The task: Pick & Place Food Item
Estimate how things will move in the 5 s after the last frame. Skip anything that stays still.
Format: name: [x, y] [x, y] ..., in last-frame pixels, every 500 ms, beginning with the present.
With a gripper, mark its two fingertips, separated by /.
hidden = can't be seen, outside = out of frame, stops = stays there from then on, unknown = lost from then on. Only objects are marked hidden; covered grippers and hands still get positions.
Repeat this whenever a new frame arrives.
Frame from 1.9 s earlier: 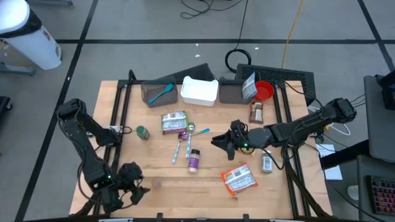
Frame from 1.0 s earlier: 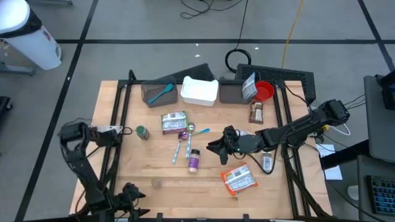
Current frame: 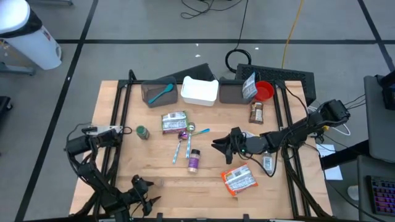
robot's left gripper: [155, 182]/[161, 196] [155, 179]/[163, 191] [157, 175]/[165, 186] [162, 176]/[168, 190] [166, 175]/[171, 189] [161, 176]/[167, 190] [157, 176]/[163, 189] [154, 175]/[161, 187] [156, 177]/[160, 184] [156, 176]/[160, 183] [156, 172]/[160, 179]

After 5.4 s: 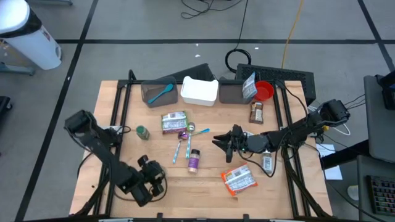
small spice jar with tan lid: [160, 175] [178, 149] [191, 125] [197, 124] [200, 123] [201, 123] [201, 123] [201, 123] [201, 123] [203, 121] [209, 115]
robot's left gripper: [161, 167]/[165, 174] [181, 148]/[183, 155] [190, 124]/[194, 131] [199, 126]/[202, 133] [201, 126]/[203, 133] [203, 124]/[205, 132] [203, 124]/[206, 131] [203, 124]/[206, 131] [204, 122]/[206, 130] [203, 122]/[207, 132] [200, 123]/[204, 133]
robot's right gripper: [212, 141]/[213, 138] [204, 139]/[203, 135] [202, 130]/[199, 121] [199, 128]/[198, 119] [199, 125]/[199, 116] [199, 125]/[199, 116] [199, 124]/[199, 118] [199, 124]/[199, 118] [199, 124]/[199, 118] [199, 123]/[199, 117] [204, 115]/[204, 109]

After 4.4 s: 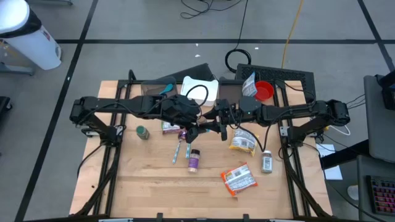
small spice jar with tan lid: [202, 122] [208, 116] [213, 107] [216, 98] [209, 94] [207, 89] [201, 85] [201, 83] [201, 82] [201, 81] [197, 83]
robot's left gripper: [204, 122]/[206, 131] [202, 122]/[205, 133] [196, 118]/[199, 129] [193, 103]/[195, 112] [189, 93]/[189, 99] [187, 91]/[187, 97] [187, 88]/[188, 95] stops
robot's right gripper: [199, 124]/[199, 118] [203, 117]/[203, 112] [212, 106]/[212, 100] [212, 96]/[215, 91] [204, 92]/[207, 88] [203, 86]/[207, 83] [197, 84]/[200, 80] [194, 82]/[197, 78] [197, 83]/[200, 79] [196, 79]/[199, 75] [187, 80]/[190, 77]

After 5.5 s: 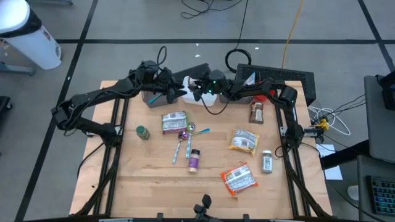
robot's left gripper: [184, 87]/[187, 93] [184, 88]/[187, 93] [184, 87]/[187, 93] [181, 93]/[185, 95] [195, 92]/[196, 89] [195, 92]/[195, 87] [196, 91]/[196, 83] [197, 88]/[197, 79] [200, 92]/[200, 83] [200, 91]/[200, 82] [201, 94]/[201, 85]
robot's right gripper: [188, 87]/[191, 83] [190, 89]/[193, 85] [193, 89]/[196, 85] [197, 81]/[200, 77] [196, 86]/[199, 81] [197, 84]/[200, 80] [196, 84]/[199, 79] stops

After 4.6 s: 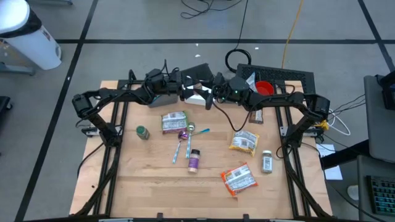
robot's left gripper: [200, 91]/[200, 82] [201, 94]/[201, 85] [201, 94]/[201, 85] [201, 94]/[201, 85] [201, 92]/[201, 86] [201, 92]/[201, 85] [201, 91]/[201, 85] [201, 91]/[201, 86] [200, 91]/[200, 87] [200, 89]/[203, 87] [199, 82]/[203, 81]

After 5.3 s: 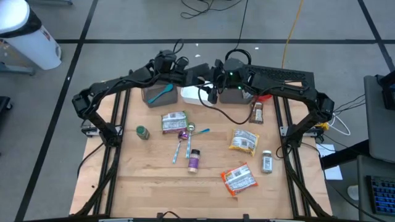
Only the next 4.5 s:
robot's left gripper: [200, 83]/[204, 82] [202, 87]/[206, 87] [202, 88]/[206, 88] [201, 87]/[205, 87] [201, 81]/[205, 81] [188, 66]/[189, 66] [183, 57]/[182, 59] stops
robot's right gripper: [196, 88]/[198, 78] [195, 92]/[197, 83] [196, 92]/[197, 84] [196, 91]/[198, 84] [197, 90]/[198, 83] [206, 80]/[209, 73] [201, 79]/[203, 74] [197, 87]/[200, 82] [201, 86]/[204, 82] [202, 91]/[205, 87]

